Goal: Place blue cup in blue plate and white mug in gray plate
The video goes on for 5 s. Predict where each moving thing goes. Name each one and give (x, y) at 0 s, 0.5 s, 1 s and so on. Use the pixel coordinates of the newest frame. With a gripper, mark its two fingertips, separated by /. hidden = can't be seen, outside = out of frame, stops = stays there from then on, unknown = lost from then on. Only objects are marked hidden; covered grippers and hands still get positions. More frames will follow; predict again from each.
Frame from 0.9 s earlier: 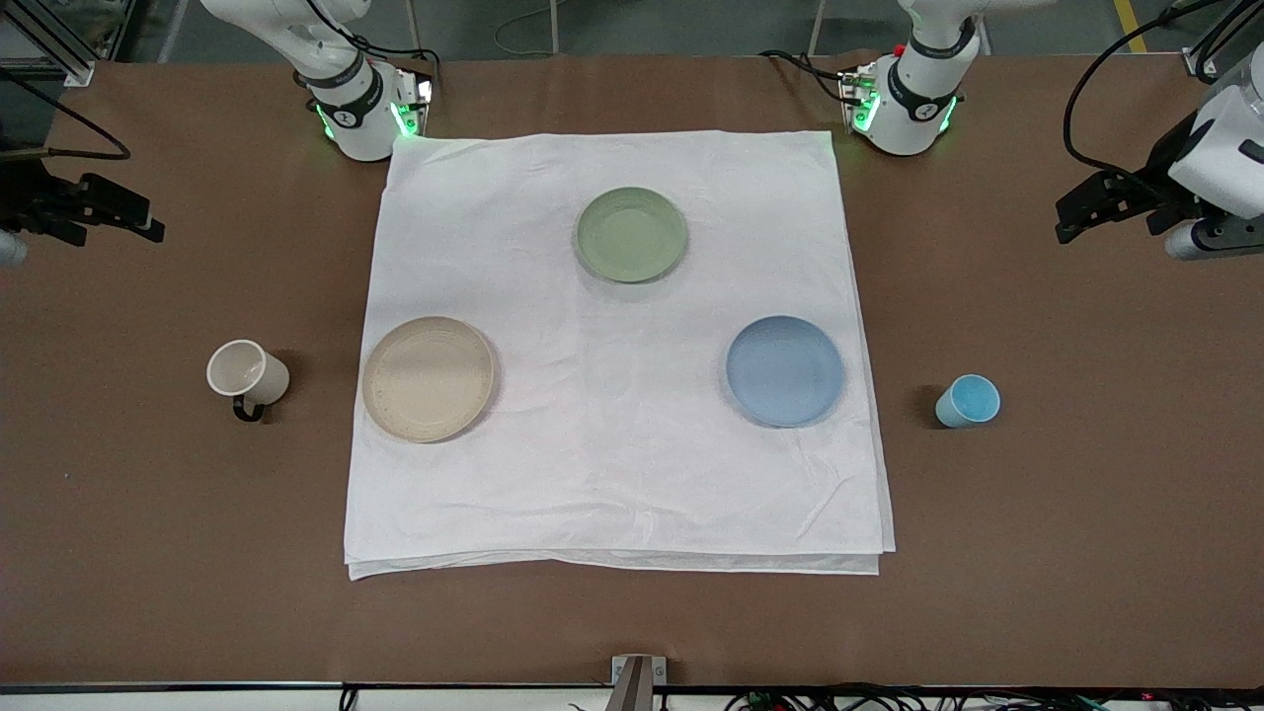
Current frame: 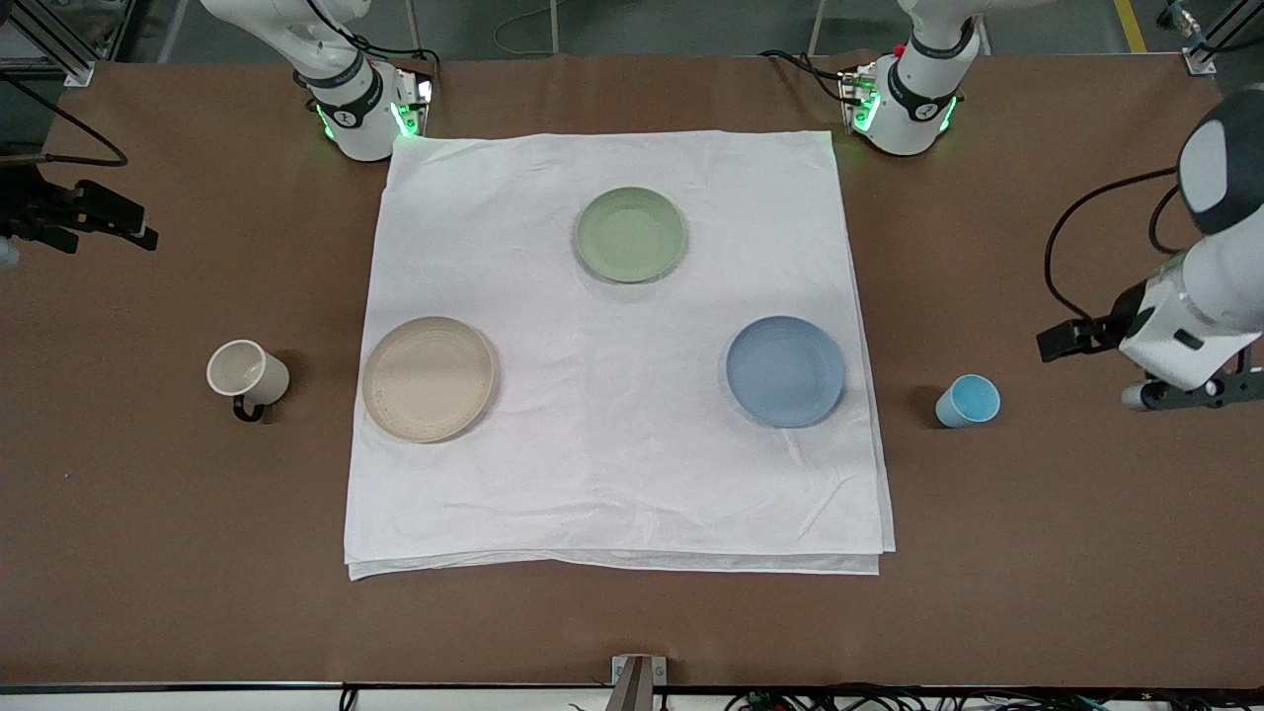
blue cup: (968, 401) (968, 401) (968, 401) (968, 401) (944, 396) (881, 384) (818, 372) (792, 367) stops
white mug with black handle: (247, 377) (247, 377) (247, 377) (247, 377) (247, 377) (249, 375) (250, 374) (280, 369) (329, 362) (379, 355) (404, 358)
robot's left gripper: (1047, 351)/(1122, 343) (1014, 415)/(1073, 405) (972, 407)/(1025, 399) (972, 397)/(1008, 392) (983, 404)/(985, 404) (894, 373)/(896, 373) (818, 356)/(820, 355) (798, 365)/(821, 355) (911, 415)/(971, 390) (1058, 391)/(1136, 372) (1085, 303)/(1172, 296)
robot's right gripper: (79, 245)/(152, 242) (88, 254)/(159, 251) (87, 274)/(157, 273) (109, 352)/(172, 354) (159, 405)/(216, 406) (192, 417)/(245, 417) (224, 407)/(257, 406) (244, 404)/(250, 403) (292, 395)/(298, 395) (388, 373)/(394, 373) (397, 388)/(403, 388)

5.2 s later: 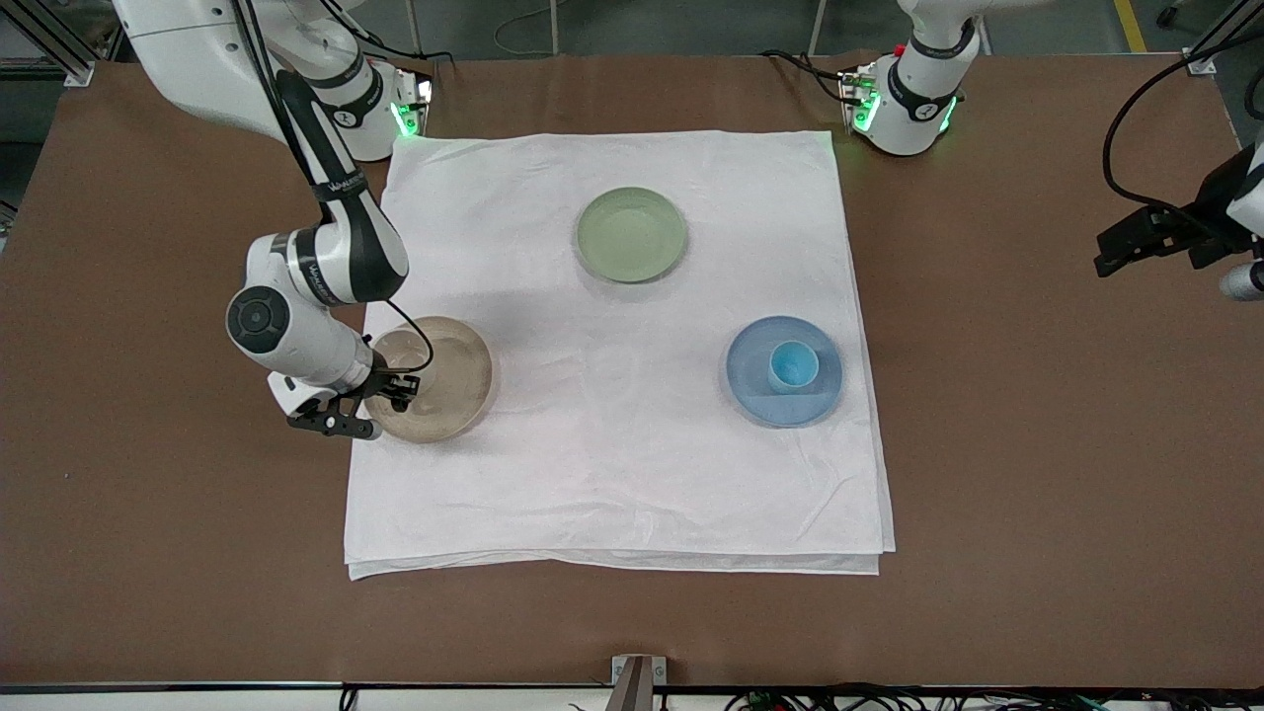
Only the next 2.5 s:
robot's left gripper: (1102, 271)/(1188, 263) (1082, 250)/(1166, 243) stops
robot's right gripper: (394, 392)/(408, 394) (339, 408)/(391, 414) (157, 398)/(222, 398) (102, 385)/(174, 386) (90, 344)/(164, 344) (70, 269)/(143, 269)

